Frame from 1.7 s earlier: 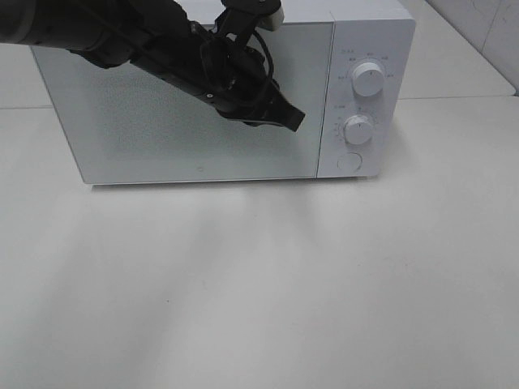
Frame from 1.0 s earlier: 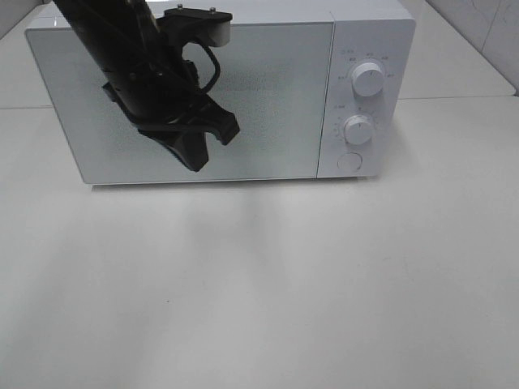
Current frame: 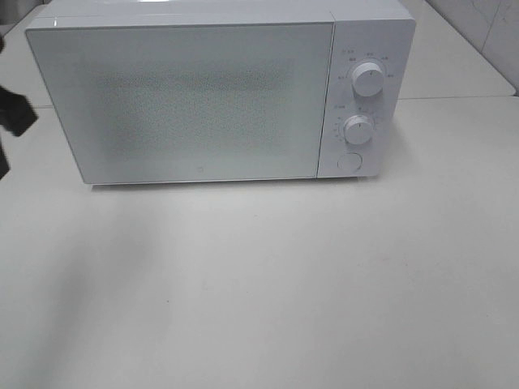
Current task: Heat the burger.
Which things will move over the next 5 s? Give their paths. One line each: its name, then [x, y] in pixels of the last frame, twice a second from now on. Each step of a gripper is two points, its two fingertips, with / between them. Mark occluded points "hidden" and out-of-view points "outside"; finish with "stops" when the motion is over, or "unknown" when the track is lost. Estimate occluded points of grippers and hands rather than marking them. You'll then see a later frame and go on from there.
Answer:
right gripper: outside outside outside outside outside outside outside outside outside [431, 97]/[470, 93] [393, 117]/[429, 113]

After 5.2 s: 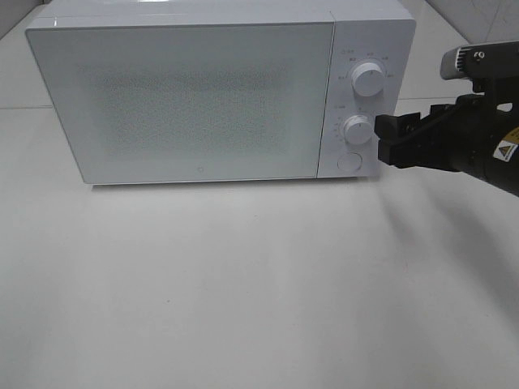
right gripper: [377, 125]/[412, 121] [362, 128]/[399, 125] [348, 131]/[386, 129] [339, 138]/[378, 137] [336, 135]/[377, 134] [341, 133]/[372, 130] [343, 129]/[372, 132] [350, 121]/[364, 140] [357, 116]/[358, 145] [352, 117]/[354, 147] [336, 120]/[348, 151]

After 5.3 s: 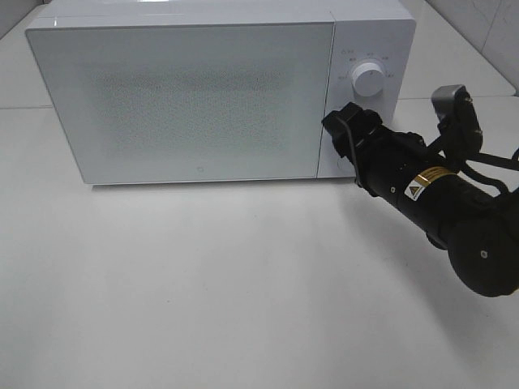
right gripper: [327, 122]/[345, 152] [287, 142]/[316, 172] [294, 178]/[322, 202] [347, 185]/[369, 197] [391, 189]/[429, 194] [444, 193]/[491, 199] [514, 219]/[517, 225] outside outside outside outside

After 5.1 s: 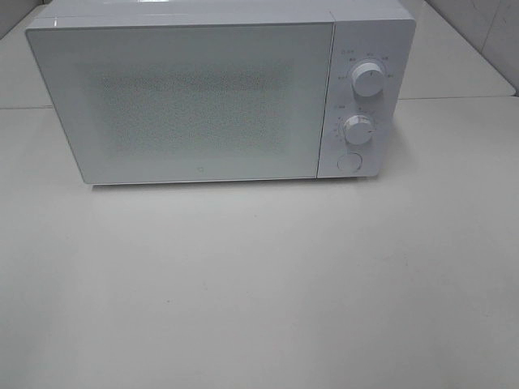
right gripper: outside outside outside outside outside outside [517, 130]/[517, 130] [511, 130]/[517, 130] [379, 127]/[385, 126] [338, 168]/[344, 166] [339, 178]/[344, 178]

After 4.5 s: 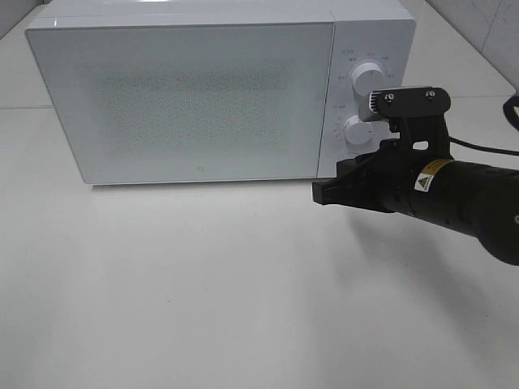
white microwave door: [191, 104] [191, 104] [191, 104] [191, 104] [191, 104] [191, 104] [190, 108] [173, 128] [144, 156] [116, 184] [110, 190]
right gripper: [338, 168]/[344, 166] [339, 178]/[344, 178] [339, 175]/[344, 177] [344, 166]/[348, 169] [350, 160]/[352, 164] [347, 161]/[350, 165] [345, 161]/[349, 164] [345, 161]/[349, 164] [345, 162]/[349, 165] [345, 163]/[349, 166] [354, 177]/[358, 179]

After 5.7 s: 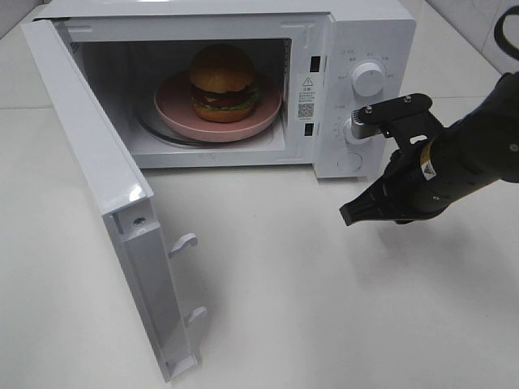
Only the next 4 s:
right gripper: [370, 201]/[375, 200] [340, 213]/[347, 212] [312, 178]/[329, 176] [270, 156]/[302, 158] [230, 157]/[258, 167] [213, 143]/[240, 150] [207, 145]/[231, 150] [209, 156]/[228, 162] [210, 168]/[226, 174]

